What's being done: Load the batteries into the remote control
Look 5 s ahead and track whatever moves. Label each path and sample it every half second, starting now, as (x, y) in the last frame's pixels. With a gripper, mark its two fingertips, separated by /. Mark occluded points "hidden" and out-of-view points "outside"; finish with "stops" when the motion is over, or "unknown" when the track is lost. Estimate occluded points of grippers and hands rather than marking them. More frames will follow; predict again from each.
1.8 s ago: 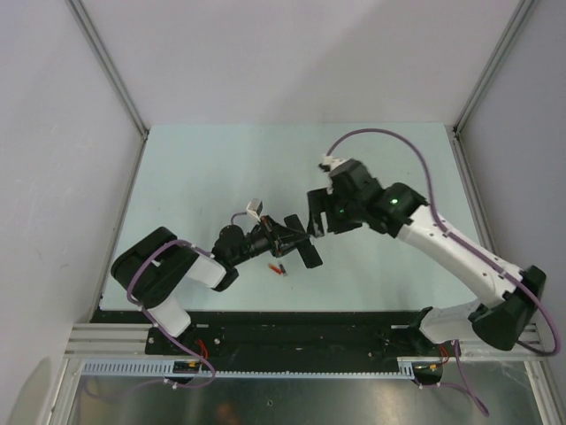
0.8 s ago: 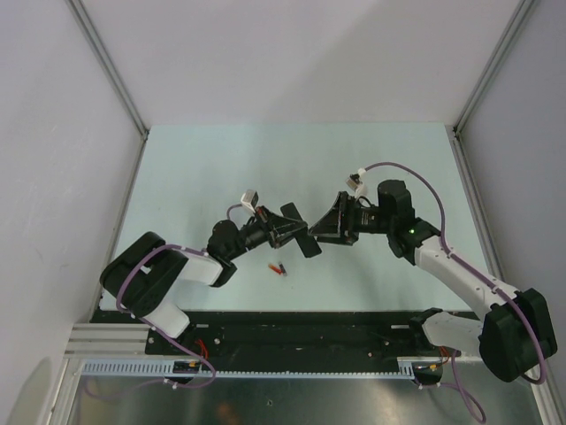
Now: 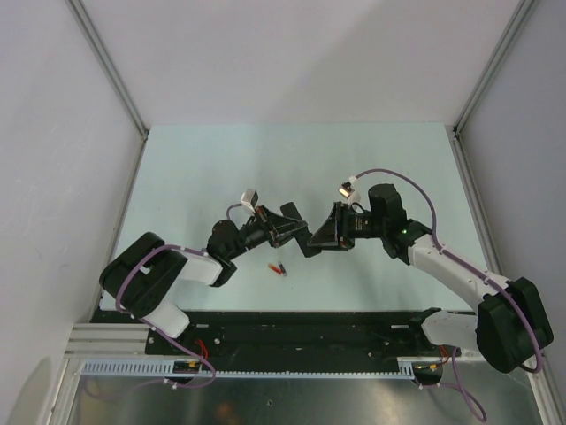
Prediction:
black remote control: (301, 230) (300, 231) (300, 233) (299, 235) (299, 236) (300, 237) (297, 237) (294, 236) (292, 236) (291, 238) (289, 241)
robot's left gripper: (306, 223)/(306, 222) (306, 224)/(306, 223) (306, 226)/(306, 225) (306, 227)/(306, 226) (307, 228)/(307, 227) (307, 230)/(306, 229) (304, 230)/(304, 229) (300, 229)/(300, 228) (300, 229)/(299, 228) (298, 231)/(298, 230) (296, 234)/(296, 233)
robot's right gripper: (307, 243)/(311, 246) (306, 245)/(308, 246) (304, 247)/(307, 249) (301, 252)/(305, 253) (303, 251)/(307, 252) (303, 253)/(306, 255) (302, 253)/(305, 255) (302, 252)/(303, 253) (301, 252)/(303, 254) (300, 255)/(302, 256) (296, 258)/(297, 259)

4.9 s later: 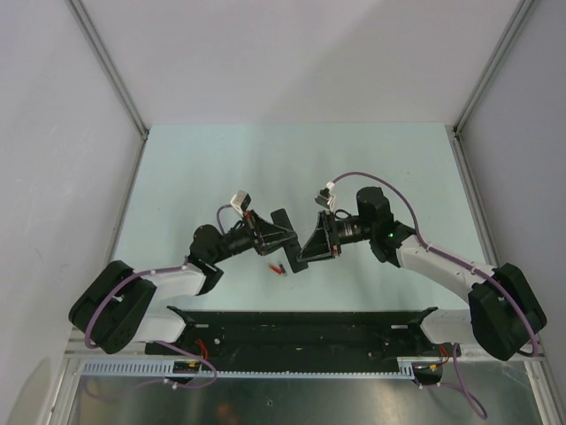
black remote control: (289, 241) (288, 241) (288, 242) (288, 244) (289, 245) (291, 245) (292, 245) (294, 247) (289, 236) (280, 203) (263, 215)
robot's left gripper: (296, 233)/(296, 232) (296, 234)/(295, 233) (296, 235)/(295, 234) (297, 239)/(296, 238) (300, 243)/(300, 242) (300, 243)/(300, 241) (301, 241)/(301, 240) (303, 245)/(303, 244) (296, 230)/(296, 230) (283, 202)/(285, 202) (252, 217)/(254, 217)
robot's right gripper: (297, 258)/(299, 259) (296, 258)/(296, 259) (296, 259)/(297, 260) (296, 262)/(297, 263) (298, 265)/(298, 266) (298, 262)/(299, 263) (298, 259)/(299, 260) (298, 254)/(301, 257) (314, 238)/(323, 241) (329, 239)/(343, 240) (339, 239)/(354, 239)

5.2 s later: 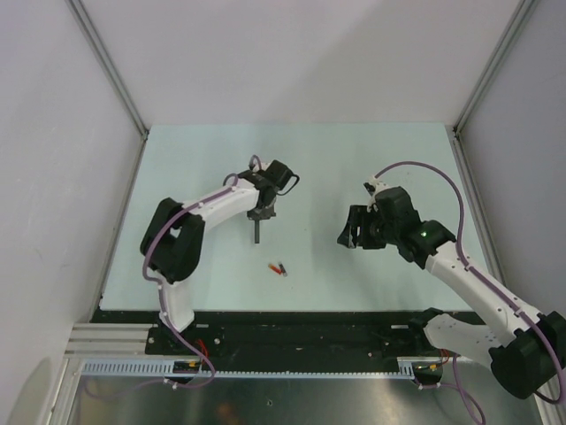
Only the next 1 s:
robot's left gripper: (255, 218)/(257, 218) (261, 220)/(267, 220) (258, 216)/(275, 216)

